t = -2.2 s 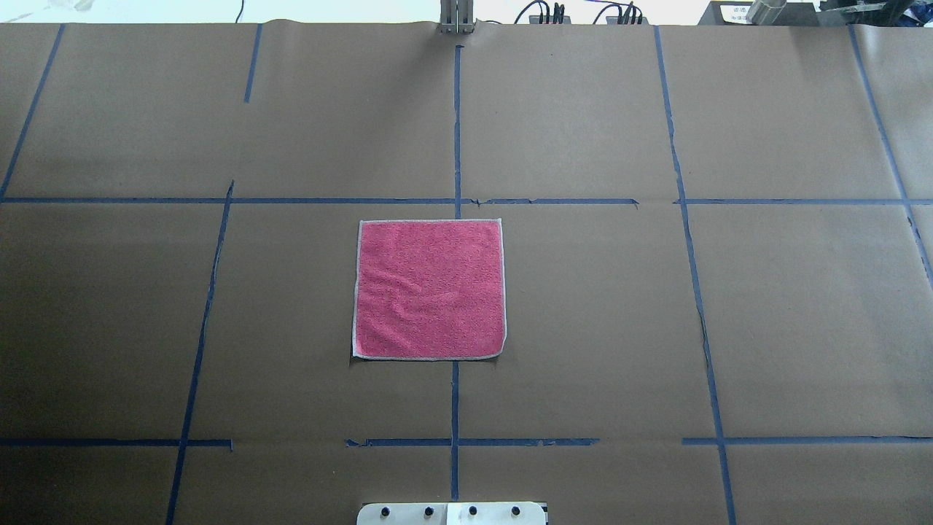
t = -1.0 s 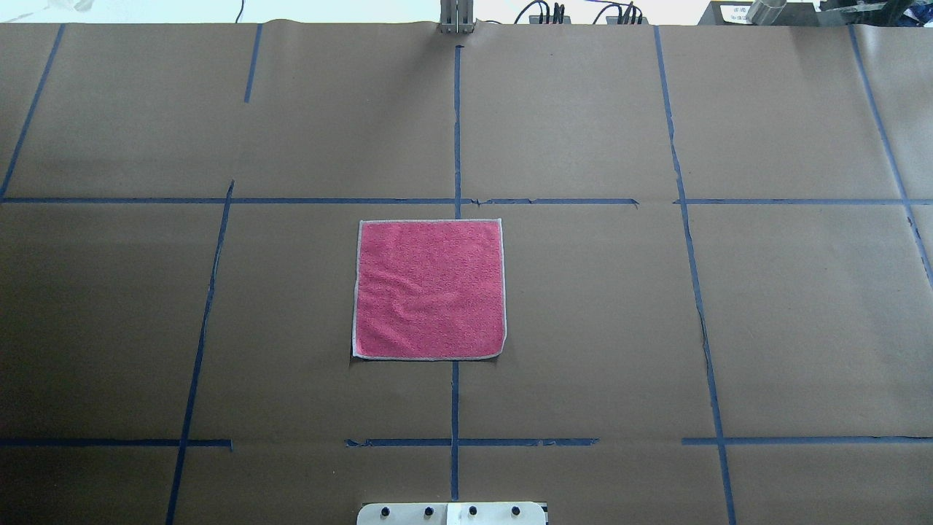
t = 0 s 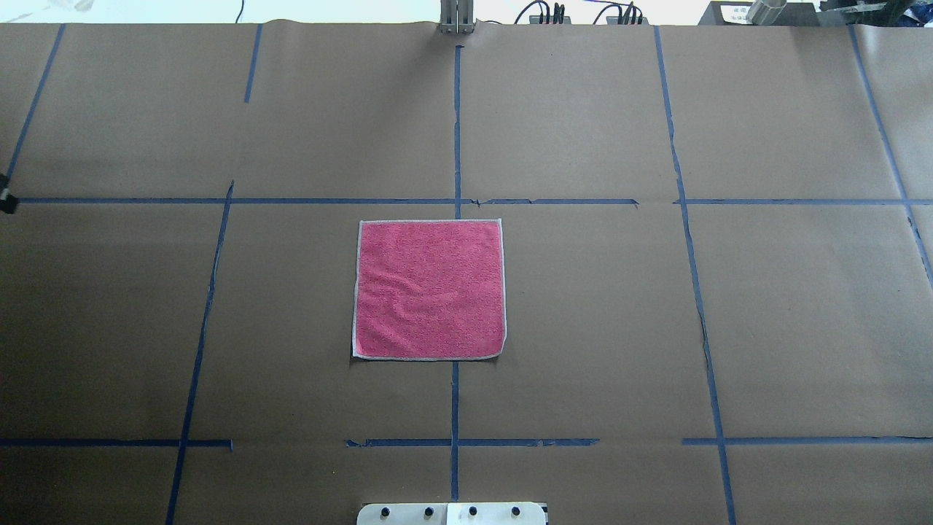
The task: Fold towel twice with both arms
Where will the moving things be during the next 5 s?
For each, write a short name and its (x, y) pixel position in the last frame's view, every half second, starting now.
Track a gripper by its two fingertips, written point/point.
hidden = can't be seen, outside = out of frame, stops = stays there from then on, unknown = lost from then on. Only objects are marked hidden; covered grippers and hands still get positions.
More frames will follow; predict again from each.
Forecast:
robot's left gripper: outside/(8, 207) (138, 247)/(201, 240) (261, 307)/(322, 294) (323, 331)/(371, 316) (347, 344)/(380, 332) (345, 348)/(377, 338) (345, 353)/(373, 343) (349, 354)/(368, 348) (360, 352)/(360, 352) stops
robot's right gripper: outside outside (824, 171)/(872, 188) (718, 196)/(768, 217) (677, 207)/(727, 229) (673, 207)/(723, 229) (672, 207)/(722, 229) (673, 206)/(723, 229) (659, 210)/(709, 234) (574, 245)/(623, 270) (496, 316)/(548, 337)

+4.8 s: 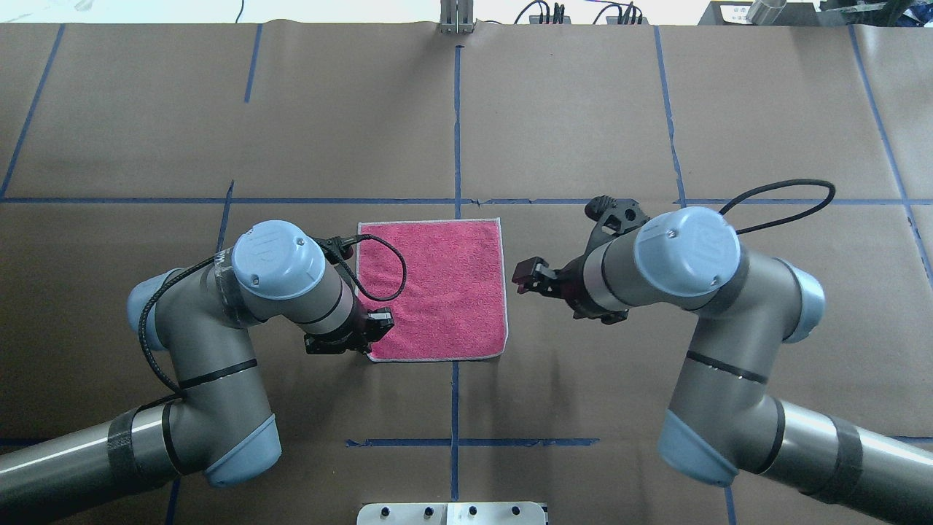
pink and grey towel: (432, 290) (432, 290) (432, 290) (432, 290) (432, 289) (432, 286) (430, 273) (430, 264) (429, 260) (429, 254) (432, 245)
robot's left gripper: (366, 348)/(366, 348) (364, 347)/(364, 347) (361, 348)/(362, 348) (361, 347)/(361, 347) (361, 347)/(361, 347) (360, 339)/(361, 339) (358, 307)/(358, 307) (366, 286)/(366, 286) (360, 276)/(360, 276) (359, 257)/(359, 257) (363, 233)/(364, 233)
robot's right gripper: (520, 290)/(571, 313) (477, 339)/(529, 358) (475, 340)/(517, 355) (481, 338)/(516, 351) (495, 344)/(501, 346) (494, 337)/(495, 338) (495, 305)/(496, 305) (489, 278)/(490, 278) (496, 259)/(496, 259) (500, 245)/(500, 245) (501, 212)/(502, 213)

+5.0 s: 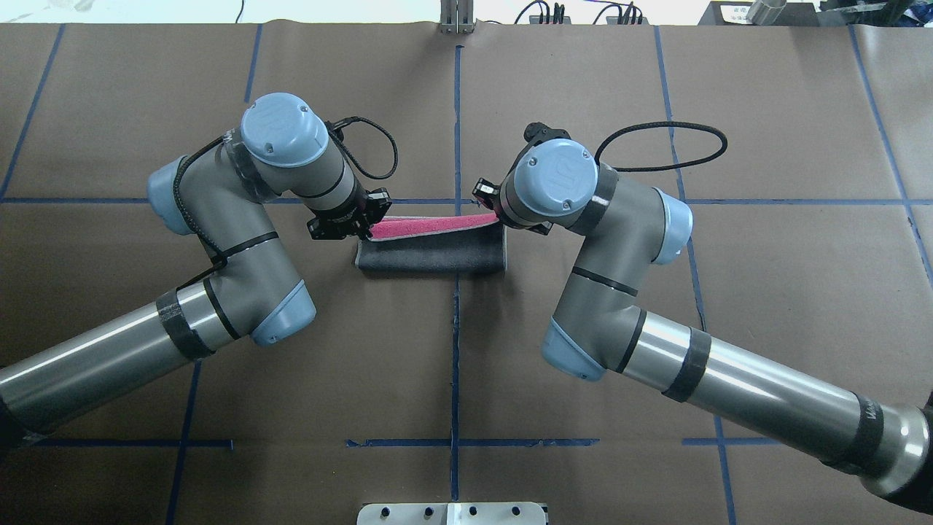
pink and grey towel: (432, 245) (432, 238) (432, 238) (432, 238) (432, 238) (432, 238) (432, 238) (437, 238) (457, 237) (472, 239) (485, 244)
robot's left gripper: (363, 234)/(364, 234) (329, 208)/(366, 190) (335, 218)/(381, 193) (356, 266)/(395, 241) (359, 279)/(394, 257) (353, 279)/(385, 260) (360, 274)/(376, 264) (376, 256)/(377, 256) (436, 232)/(437, 232) (496, 239)/(497, 238) (517, 259)/(518, 259)
robot's right gripper: (501, 214)/(502, 214) (501, 172)/(526, 187) (511, 136)/(557, 163) (564, 127)/(613, 153) (587, 132)/(638, 155) (588, 132)/(640, 155) (591, 133)/(642, 156) (601, 140)/(653, 162) (652, 177)/(707, 195) (705, 217)/(762, 229) (711, 222)/(768, 233)

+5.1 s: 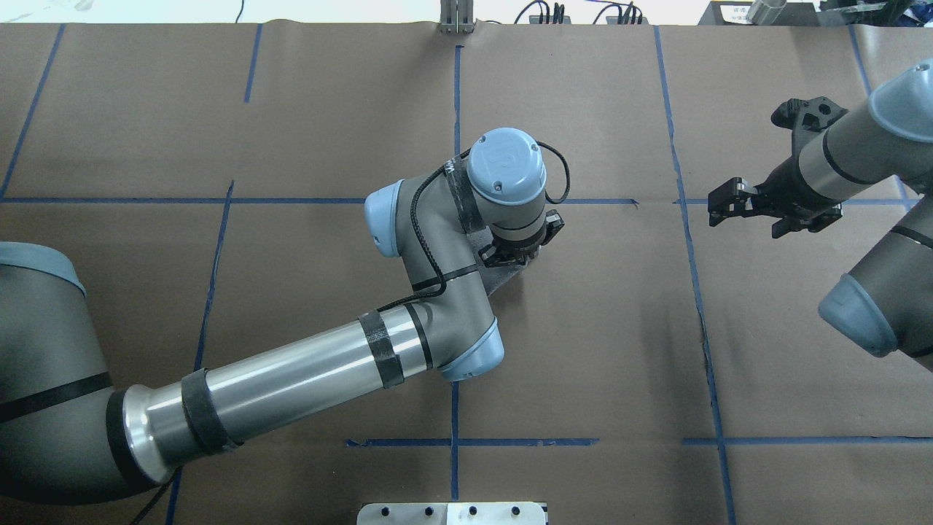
robot's left gripper: (519, 259)/(526, 256) (511, 243)/(549, 220) (436, 198)/(485, 166) (249, 176)/(306, 156) (4, 152)/(73, 150) outside outside outside outside stops
robot's right gripper: (712, 222)/(769, 233) (714, 221)/(771, 232) (749, 203)/(807, 208) (868, 174)/(930, 168) outside outside outside stops

